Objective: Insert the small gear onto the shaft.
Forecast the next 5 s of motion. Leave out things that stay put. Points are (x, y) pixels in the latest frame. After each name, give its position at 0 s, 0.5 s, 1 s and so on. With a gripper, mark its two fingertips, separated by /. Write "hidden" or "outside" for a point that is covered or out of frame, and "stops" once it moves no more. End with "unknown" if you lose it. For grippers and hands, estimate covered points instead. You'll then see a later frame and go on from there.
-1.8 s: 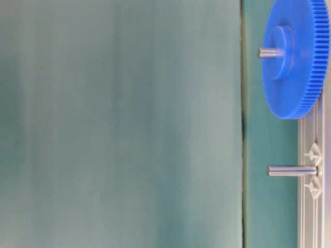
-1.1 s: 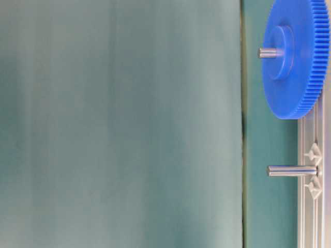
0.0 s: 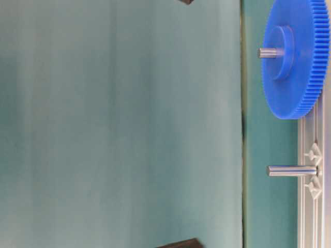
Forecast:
small blue gear: hidden hidden hidden hidden hidden hidden hidden hidden hidden (328, 189) (277, 186)
right gripper: (203, 247)/(198, 241) (284, 237)/(264, 222) (330, 231)/(302, 212) outside outside outside outside outside outside (330, 206)/(318, 191) (272, 193)/(260, 185)
left gripper: (188, 4)/(192, 1) (195, 5)/(199, 1) (199, 5)/(204, 1) (200, 5)/(204, 1) (199, 4)/(203, 1) (200, 3)/(203, 1) (200, 3)/(203, 1) (199, 4)/(203, 1) (200, 4)/(204, 1) (199, 5)/(203, 1) (195, 7)/(202, 1)

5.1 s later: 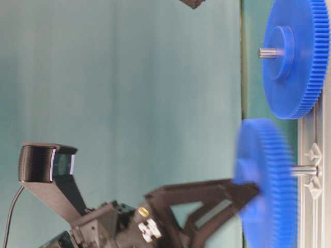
small blue gear: (266, 185) (268, 181) (270, 177) (269, 176) (274, 172) (281, 172) (303, 172) stops
right gripper: (258, 190)/(246, 183) (264, 183)/(251, 177) (268, 176)/(255, 172) (267, 174)/(255, 170) (272, 171)/(260, 168) (274, 171)/(261, 168) (270, 172)/(251, 170) (229, 170)/(216, 168) (200, 201)/(190, 194) (187, 219)/(179, 209) outside

